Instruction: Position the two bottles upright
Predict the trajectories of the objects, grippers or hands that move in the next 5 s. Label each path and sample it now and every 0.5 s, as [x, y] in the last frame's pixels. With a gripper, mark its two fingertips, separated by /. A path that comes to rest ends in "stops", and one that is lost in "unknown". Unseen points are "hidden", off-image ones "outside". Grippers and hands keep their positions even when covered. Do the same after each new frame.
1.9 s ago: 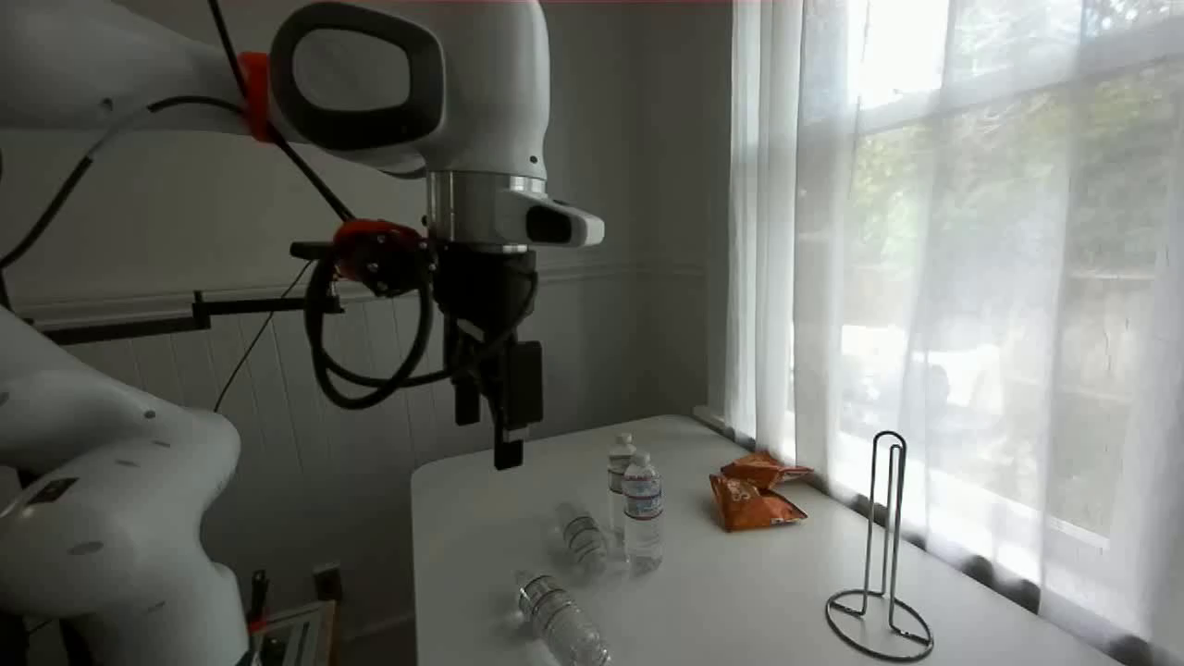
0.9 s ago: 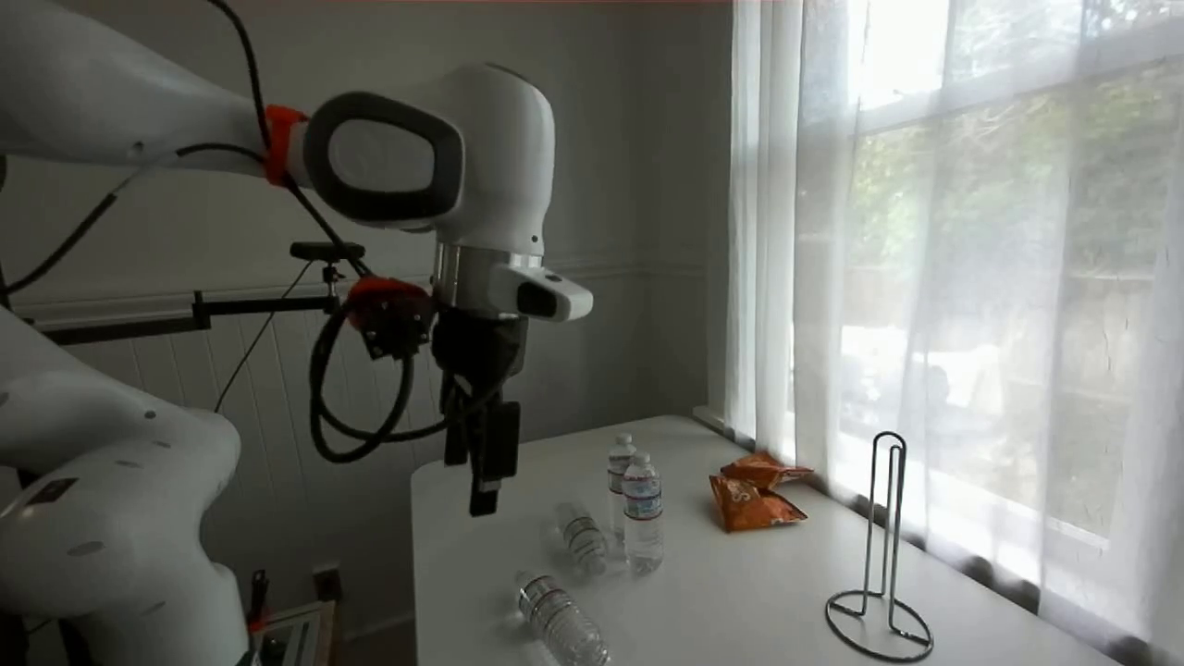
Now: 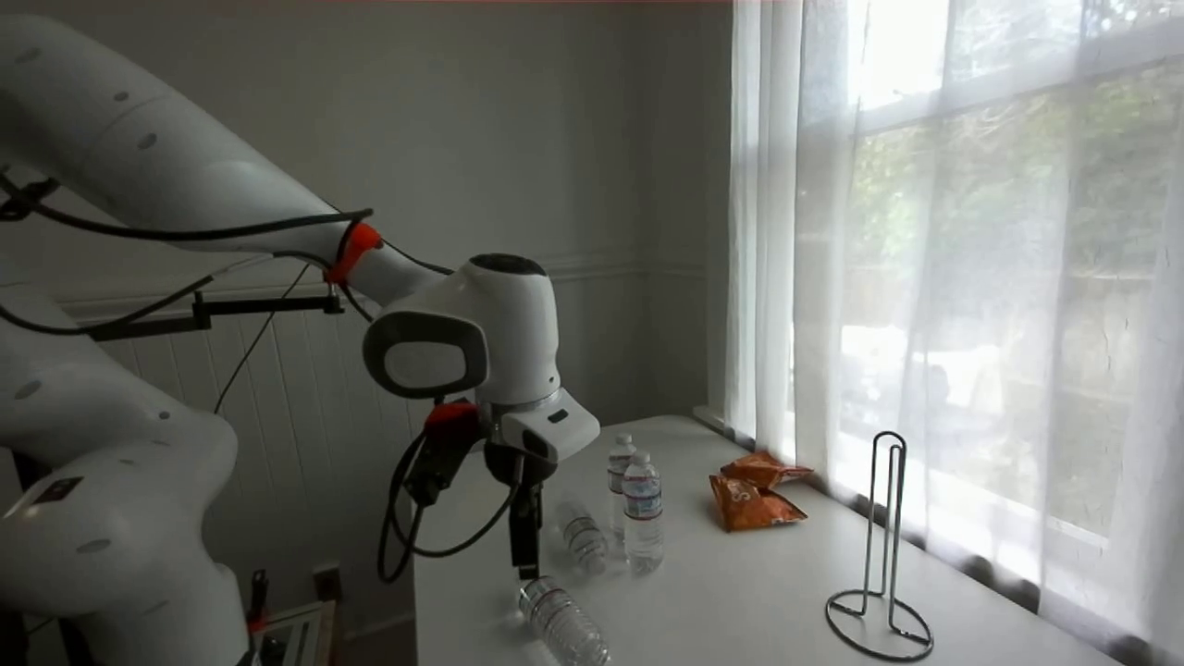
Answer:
gripper: [530, 577]/[533, 523] [530, 577]/[533, 523] [517, 561]/[528, 520] [507, 563]/[532, 530] [516, 571]/[541, 536] [506, 609]/[542, 572] [513, 600]/[549, 564] [521, 601]/[558, 565] [524, 613]/[562, 579] [533, 624]/[564, 598] [552, 630]/[573, 612]

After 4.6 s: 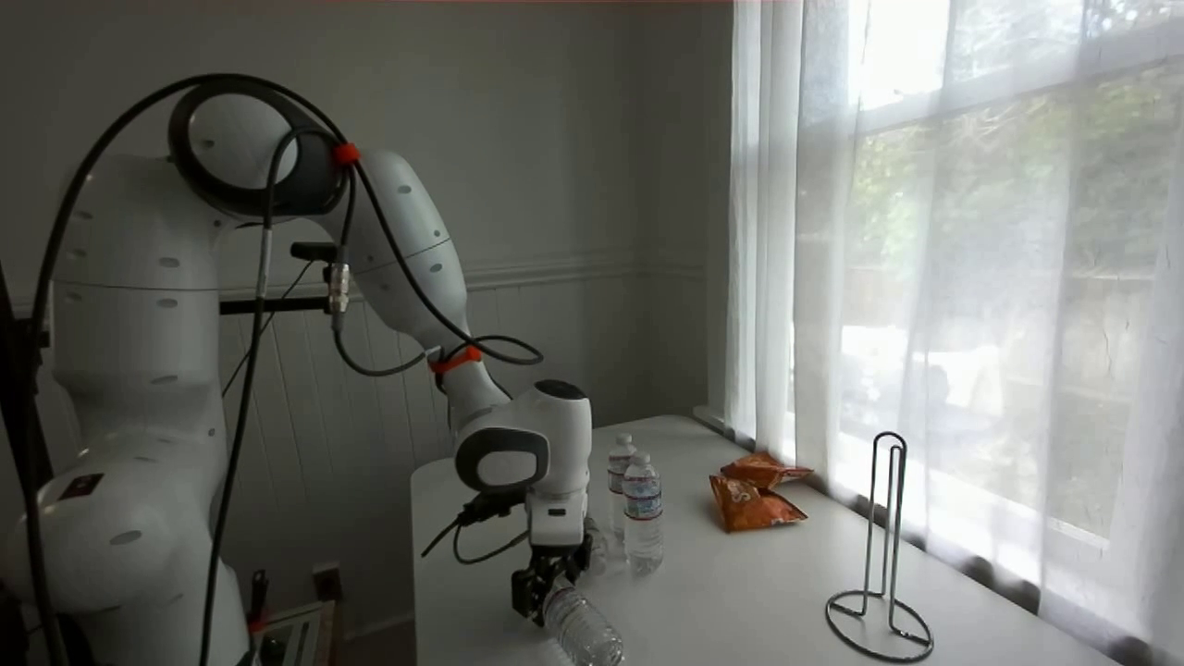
gripper: [538, 624]/[565, 601] [555, 632]/[575, 613] [552, 627]/[573, 604] [543, 611]/[566, 587] [535, 613]/[559, 590] [521, 610]/[547, 587] [520, 596]/[547, 574] [530, 588]/[558, 568] [544, 579]/[573, 562] [561, 579]/[592, 564] [556, 601]/[617, 575]

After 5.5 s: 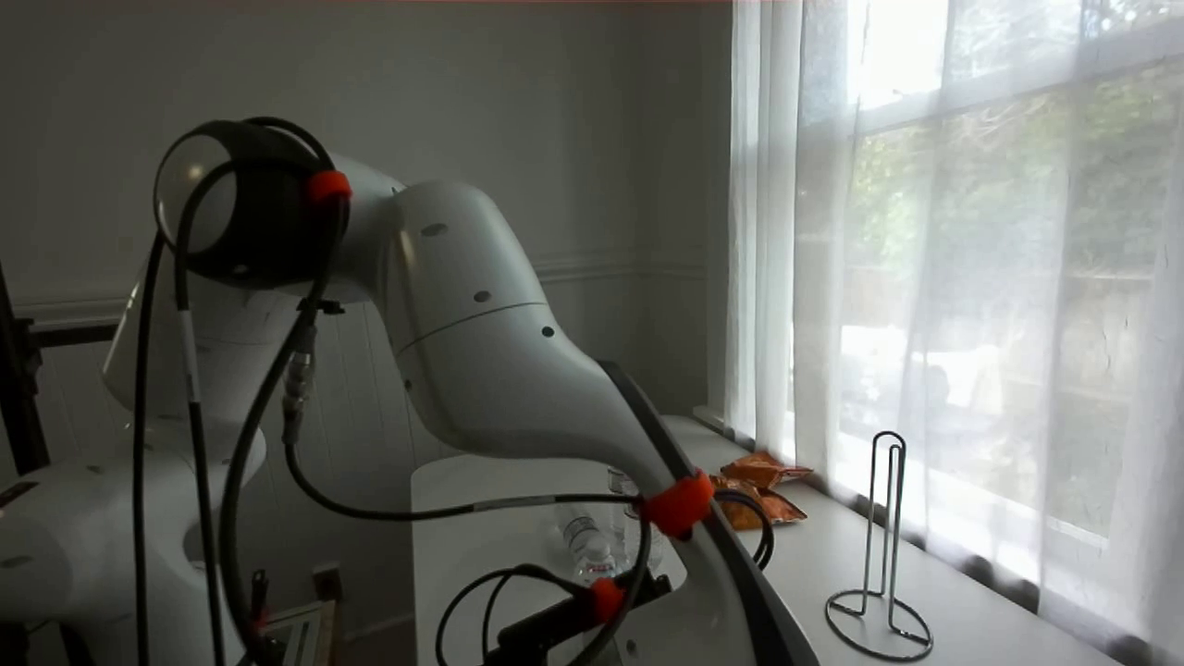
gripper: [563, 610]/[628, 580] [556, 582]/[620, 548] [542, 542]/[608, 514] [541, 500]/[599, 480] [537, 513]/[590, 490] [535, 527]/[585, 503] [550, 545]/[595, 519] [562, 553]/[605, 526] [566, 560]/[606, 532] [574, 562]/[601, 543] [581, 559]/[600, 545]

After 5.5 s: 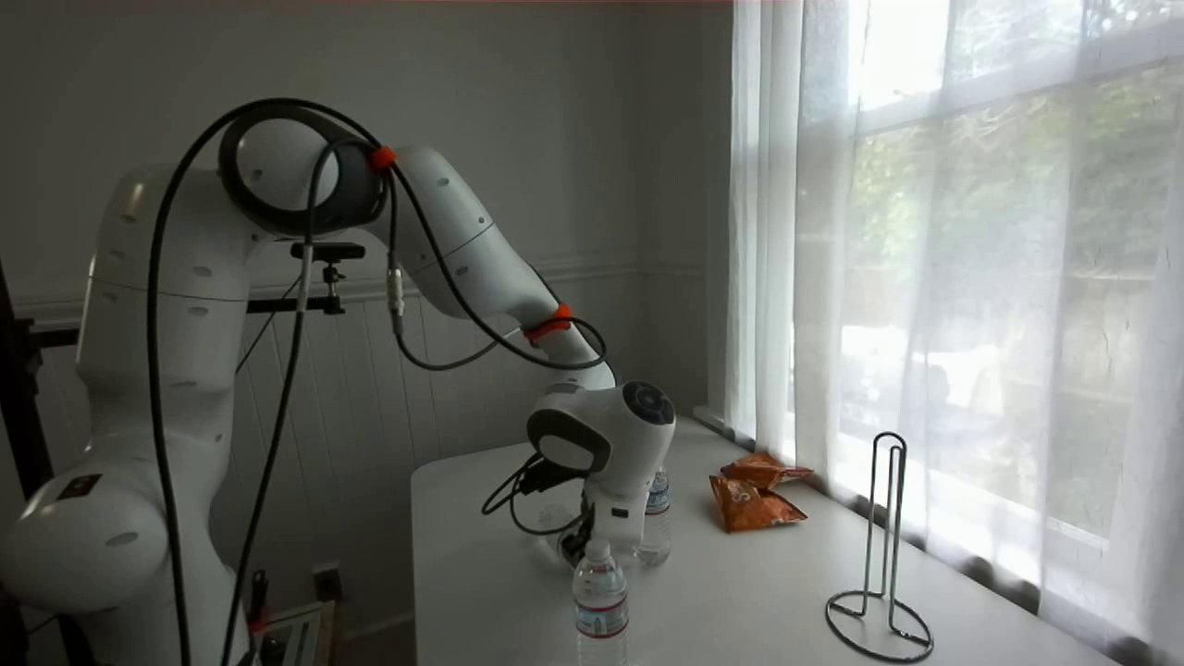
gripper: [576, 567]/[595, 552] [566, 561]/[585, 546] [566, 545]/[584, 531] [571, 538]/[589, 525] [572, 530]/[589, 520] [569, 537]/[586, 528] [584, 526]/[600, 516] [582, 513]/[600, 506] [580, 517]/[598, 511] [575, 527]/[596, 520] [571, 501]/[609, 490]

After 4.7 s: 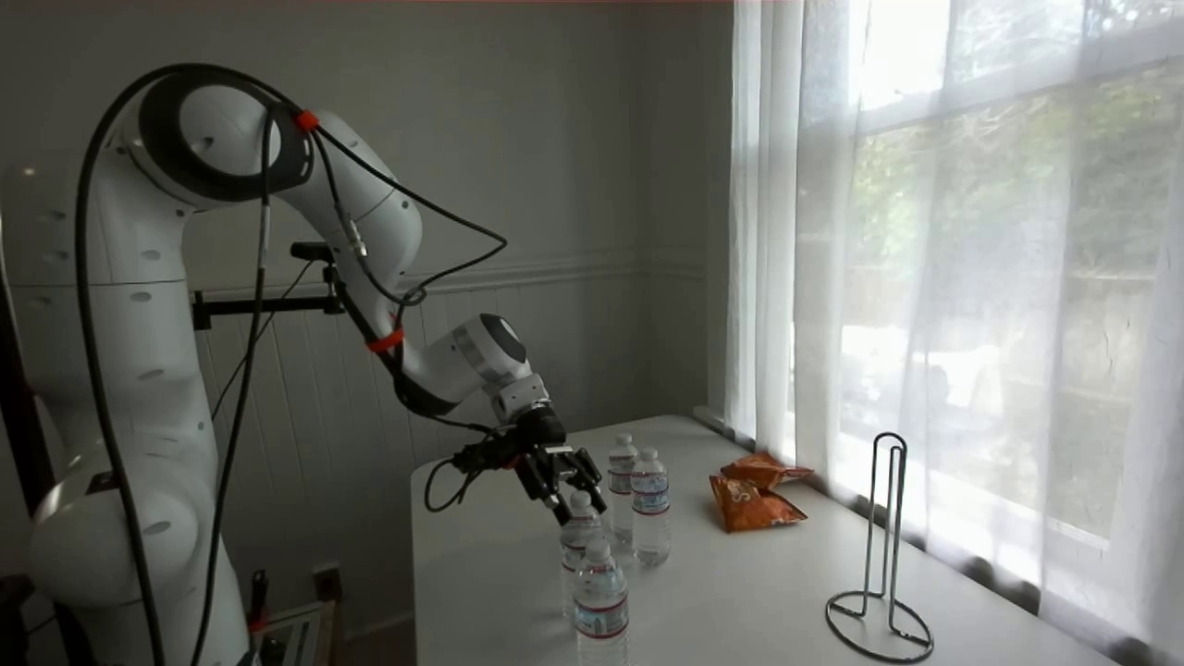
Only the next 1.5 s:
gripper: [570, 518]/[602, 509] [576, 485]/[614, 474] [607, 463]/[631, 452] [611, 477]/[620, 465]

